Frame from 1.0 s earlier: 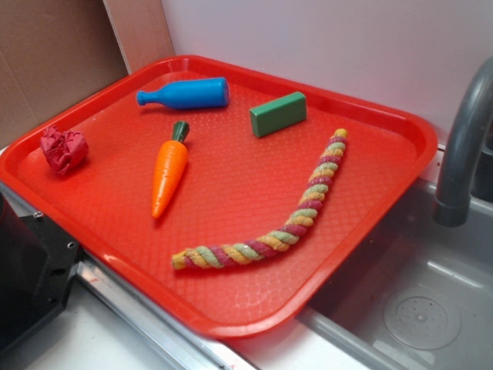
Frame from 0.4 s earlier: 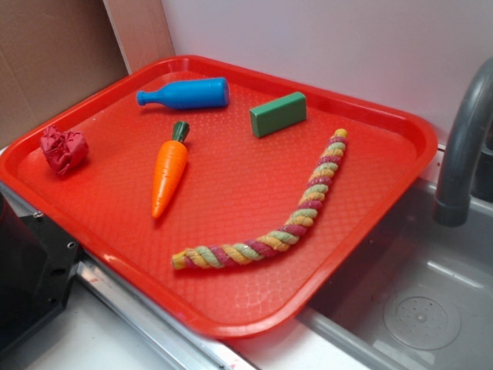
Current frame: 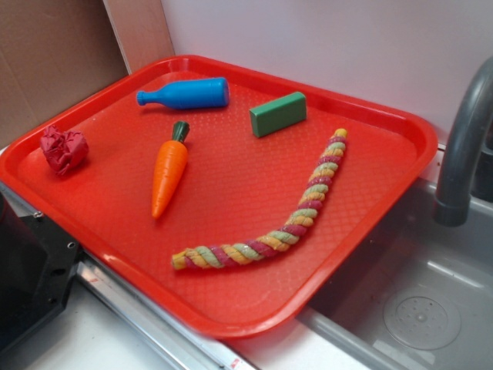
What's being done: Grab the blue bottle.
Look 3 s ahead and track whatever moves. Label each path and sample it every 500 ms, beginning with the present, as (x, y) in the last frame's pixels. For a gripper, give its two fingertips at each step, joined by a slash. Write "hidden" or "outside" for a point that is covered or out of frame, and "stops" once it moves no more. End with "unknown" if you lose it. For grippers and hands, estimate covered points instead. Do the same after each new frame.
blue plastic bottle: (187, 93) (187, 93) (187, 93) (186, 93) (179, 92) (172, 92) (166, 91)
orange toy carrot: (170, 168) (170, 168) (170, 168) (170, 170) (171, 181) (171, 192) (171, 203)
robot's right gripper: outside outside/(173, 9) (176, 36)/(174, 58) (180, 62)/(184, 82) (181, 95)/(184, 117) (181, 111)/(184, 131) (162, 98)/(182, 113)

